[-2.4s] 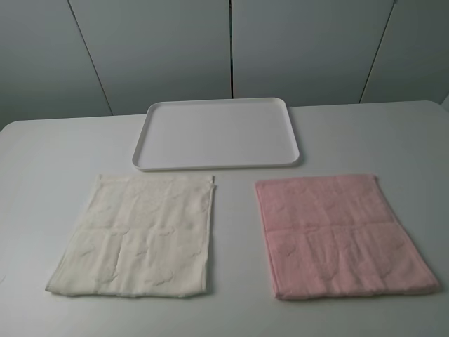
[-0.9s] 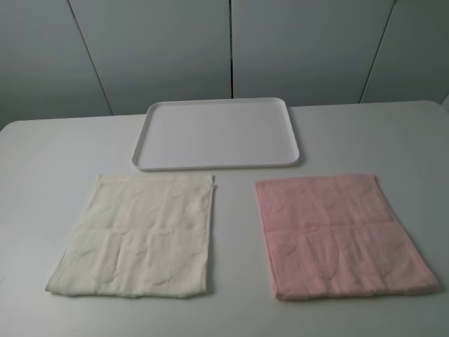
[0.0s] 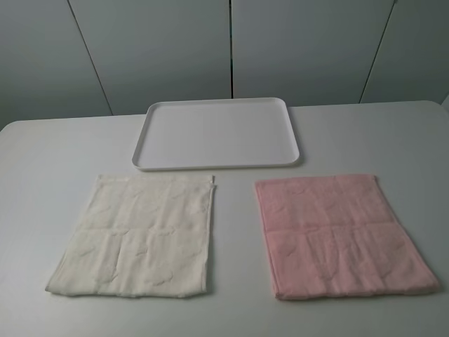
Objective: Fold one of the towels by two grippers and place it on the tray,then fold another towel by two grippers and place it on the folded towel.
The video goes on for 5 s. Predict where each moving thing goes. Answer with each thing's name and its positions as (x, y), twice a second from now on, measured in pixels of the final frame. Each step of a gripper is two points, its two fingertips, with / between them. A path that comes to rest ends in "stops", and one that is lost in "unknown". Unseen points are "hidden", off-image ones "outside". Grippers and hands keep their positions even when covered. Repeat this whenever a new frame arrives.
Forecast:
left gripper: outside outside outside outside (59, 240)/(64, 194) (42, 306)/(56, 254) (51, 306)/(63, 257) (52, 310)/(65, 261) stops
right gripper: outside outside outside outside (249, 253)/(250, 187) (217, 292)/(210, 221) (212, 313)/(208, 246) (204, 323)/(201, 255) (194, 331)/(194, 266) (187, 335)/(190, 273) (187, 334)/(192, 273)

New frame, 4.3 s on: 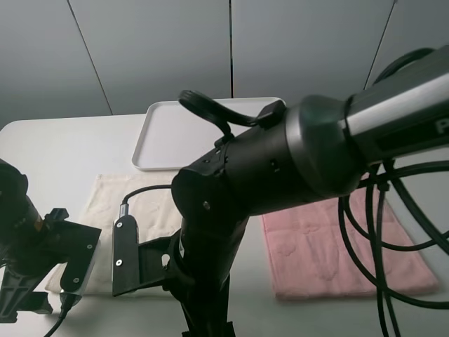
cream towel: (138, 237) (138, 237) (138, 237) (138, 238) (138, 240) (139, 240) (142, 239) (148, 234) (155, 225) (161, 208) (166, 202)
left gripper: (52, 312)/(66, 264) (52, 312)/(66, 264) (51, 312)/(66, 264) (51, 312)/(66, 264) (52, 312)/(66, 265) (56, 303)/(66, 270) (65, 281)/(68, 271) (71, 259)/(72, 252) (81, 237)/(81, 232) (96, 216)/(94, 211) (106, 209)/(104, 205)
right gripper: (187, 335)/(189, 272) (187, 334)/(191, 273) (187, 333)/(192, 274) (187, 322)/(193, 278) (192, 296)/(193, 287) (192, 292)/(193, 287) (194, 284)/(194, 279) (197, 263)/(198, 257) (202, 238)/(204, 233) (209, 209)/(212, 205) (212, 189)/(214, 185)

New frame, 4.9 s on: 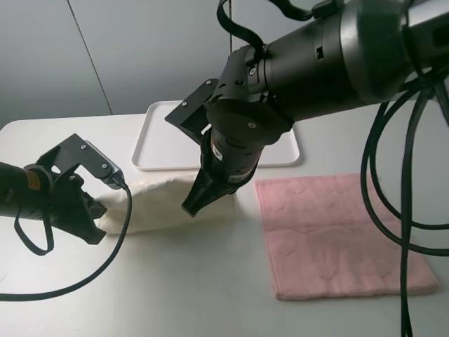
cream towel: (166, 202) (165, 199) (166, 196) (168, 196) (168, 196) (168, 196) (168, 197) (169, 198) (175, 202) stops
left gripper: (107, 211)/(105, 206) (103, 202)/(101, 198) (102, 194)/(99, 187) (110, 190)/(100, 173) (105, 190)/(75, 189) (112, 186)/(79, 189) (114, 200)/(81, 202) (113, 204)/(81, 204) (118, 211)/(90, 211) stops
right gripper: (212, 190)/(214, 185) (209, 185)/(212, 181) (208, 183)/(215, 176) (209, 191)/(232, 173) (213, 196)/(255, 173) (206, 208)/(252, 185) (206, 208)/(252, 185) (207, 207)/(253, 183) (217, 200)/(265, 184) (205, 196)/(252, 182) (200, 206)/(246, 193)

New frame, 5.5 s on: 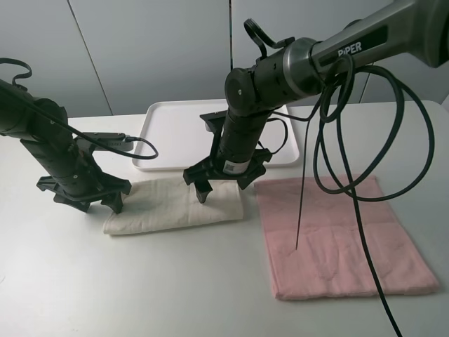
cream towel: (176, 204) (176, 204) (176, 204) (176, 204) (173, 204) (164, 204) (152, 205) (142, 209) (137, 210) (137, 211) (131, 221)
left gripper: (119, 213)/(87, 212) (119, 213)/(87, 212) (119, 214)/(87, 212) (119, 214)/(87, 213) (119, 215)/(87, 213) (119, 215)/(87, 214) (119, 216)/(87, 214) (118, 216)/(87, 214) (118, 216)/(86, 215) (116, 218)/(85, 216) (99, 237)/(65, 231)
right gripper: (202, 203)/(243, 190) (206, 202)/(246, 186) (210, 203)/(245, 189) (214, 203)/(235, 194) (212, 199)/(218, 195) (192, 190)/(197, 187) (166, 191)/(170, 188) (142, 195)/(146, 193) (130, 197)/(134, 194) stops

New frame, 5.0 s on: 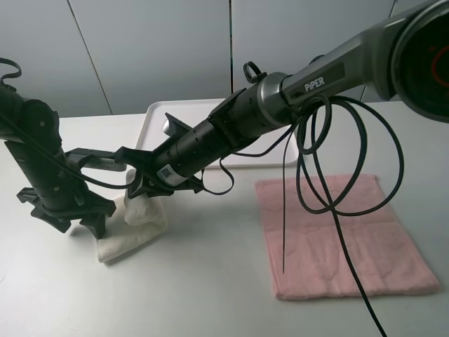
cream towel: (131, 221) (126, 221) (121, 221) (120, 216) (124, 207) (132, 202) (139, 200) (139, 201) (130, 202) (128, 204) (126, 206)
left gripper: (100, 238)/(65, 232) (97, 219)/(63, 213) (95, 201)/(60, 193) (91, 192)/(57, 183) (86, 195)/(51, 186) (92, 205)/(58, 197) (98, 211)/(63, 205) (99, 215)/(65, 209) (99, 215)/(65, 209) stops
right gripper: (128, 198)/(133, 196) (127, 198)/(131, 196) (126, 199)/(130, 196) (132, 194)/(136, 192) (147, 184)/(151, 182) (162, 181)/(166, 179) (174, 183)/(178, 181) (172, 185)/(177, 183) (151, 185)/(155, 183) (139, 186)/(143, 185) (127, 188)/(131, 187)

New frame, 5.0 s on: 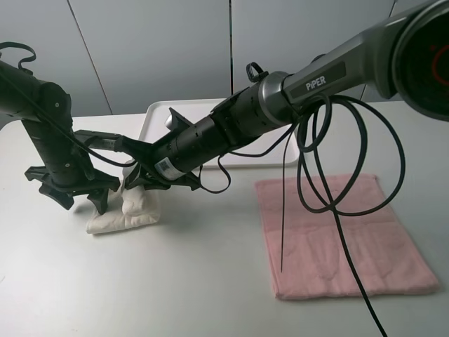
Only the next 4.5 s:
cream towel: (126, 206) (127, 208) (128, 209) (123, 206) (118, 204) (108, 204) (89, 208) stops
left gripper: (102, 214)/(69, 209) (105, 215)/(72, 210) (106, 215)/(73, 211) (107, 208)/(73, 204) (104, 182)/(69, 177) (100, 155)/(65, 150) (99, 146)/(64, 141) (97, 146)/(63, 141) stops
right gripper: (126, 188)/(130, 187) (123, 190)/(127, 188) (123, 191)/(127, 189) (122, 191)/(126, 190) (121, 190)/(125, 189) (109, 189)/(114, 189) (77, 187)/(91, 192) (67, 177)/(105, 190) (88, 192)/(128, 203) (92, 195)/(131, 207)

